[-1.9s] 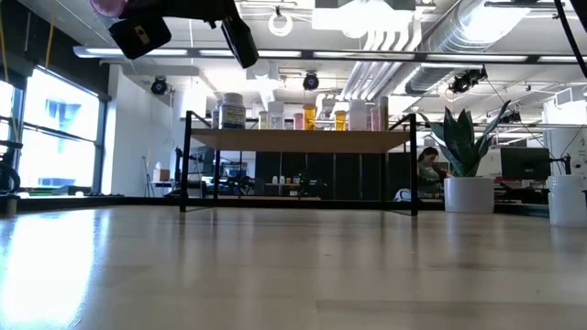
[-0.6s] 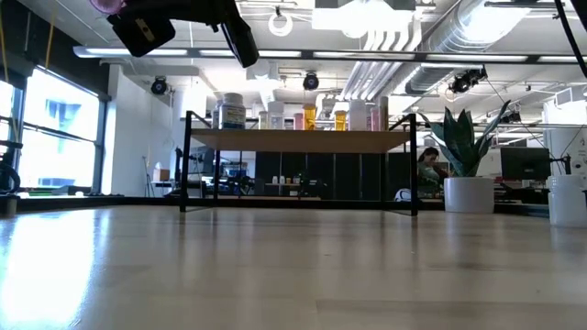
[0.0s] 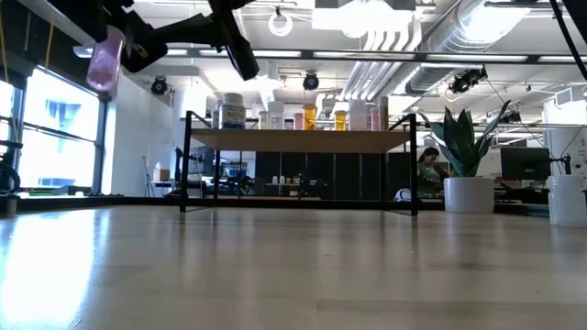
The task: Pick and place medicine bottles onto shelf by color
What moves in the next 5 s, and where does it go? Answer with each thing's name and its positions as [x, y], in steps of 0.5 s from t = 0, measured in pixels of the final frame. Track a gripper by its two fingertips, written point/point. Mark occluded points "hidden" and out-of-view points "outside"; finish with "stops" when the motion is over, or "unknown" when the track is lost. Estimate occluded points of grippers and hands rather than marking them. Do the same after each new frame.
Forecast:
purple pill bottle: [105, 60] [123, 71] [145, 79] [188, 79] [214, 84] [215, 97] [215, 110] stops
robot's left gripper: [123, 57]/[105, 41] [125, 68]/[109, 55] [158, 73]/[148, 66] [206, 59]/[203, 57] [216, 83]/[215, 81] [219, 99]/[219, 97] [219, 106]/[219, 104] [219, 110]/[219, 109] [219, 112]/[218, 109] [217, 111]/[216, 109] [216, 98]/[215, 95]
robot's right gripper: outside/[134, 37] outside/[138, 38] outside/[188, 17] [237, 16]/[252, 38] [279, 38]/[293, 55] [288, 50]/[301, 66] [289, 51]/[302, 67] [290, 52]/[302, 67] [293, 54]/[305, 70] [304, 53]/[316, 68] [315, 58]/[327, 71]

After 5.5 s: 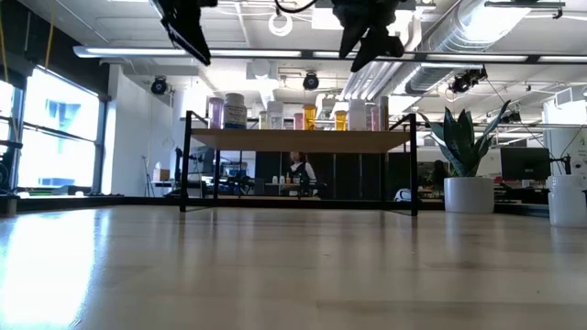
white medicine bottle: [568, 201] [568, 201] [568, 201] [568, 201] [568, 201] [568, 201] [566, 201] [558, 197] [511, 170] [414, 117] [335, 78]
robot's left gripper: [209, 66]/[209, 60] [209, 51]/[206, 38] [211, 45]/[204, 30] [212, 43]/[205, 28] [214, 42]/[208, 27] [217, 38]/[212, 23] [217, 38]/[212, 24] [217, 38]/[212, 24] [217, 40]/[213, 25] [217, 45]/[214, 33] [215, 48]/[212, 36]
robot's right gripper: [342, 59]/[352, 72] [382, 71]/[392, 82] [474, 119]/[484, 123] [515, 120]/[533, 123] [555, 159]/[579, 158] [551, 171]/[578, 169] [552, 185]/[580, 181] [562, 191]/[580, 188] [508, 156]/[525, 157] [388, 79]/[400, 85] [335, 64]/[344, 69]

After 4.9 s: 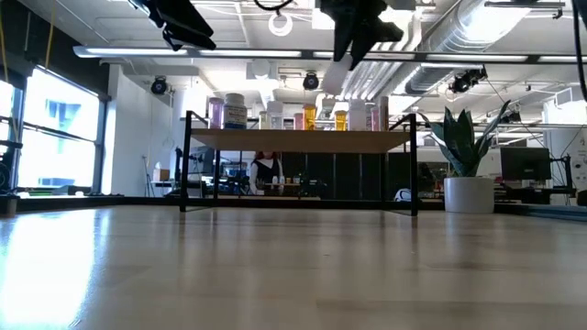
white medicine bottle: [337, 74] [329, 92] [327, 100] [330, 111] stops
robot's left gripper: [215, 47]/[213, 35] [215, 48]/[212, 36] [215, 48]/[212, 36] [215, 48]/[212, 35] [215, 48]/[212, 35] [215, 48]/[212, 35] [215, 48]/[212, 35] [215, 48]/[212, 35] [202, 44]/[198, 28] [171, 41]/[157, 19] [161, 58]/[143, 36]
robot's right gripper: [342, 64]/[351, 69] [328, 78]/[334, 82] [331, 91]/[336, 94] [336, 104]/[340, 106] [335, 105]/[339, 107] [336, 107]/[341, 110] [335, 109]/[341, 111] [329, 104]/[336, 106] [316, 76]/[325, 81] [289, 40]/[300, 49] [274, 19]/[284, 32]

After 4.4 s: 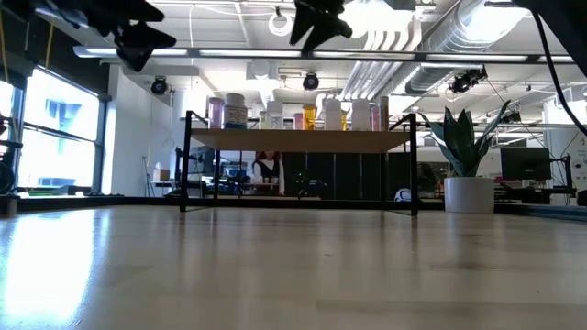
robot's left gripper: [177, 41]/[167, 19] [161, 52]/[143, 30] [165, 91]/[151, 74] stops
robot's right gripper: [295, 48]/[305, 56] [275, 21]/[285, 34] outside outside [441, 40]/[439, 58] [460, 63]/[454, 83] [461, 89]/[455, 109] stops

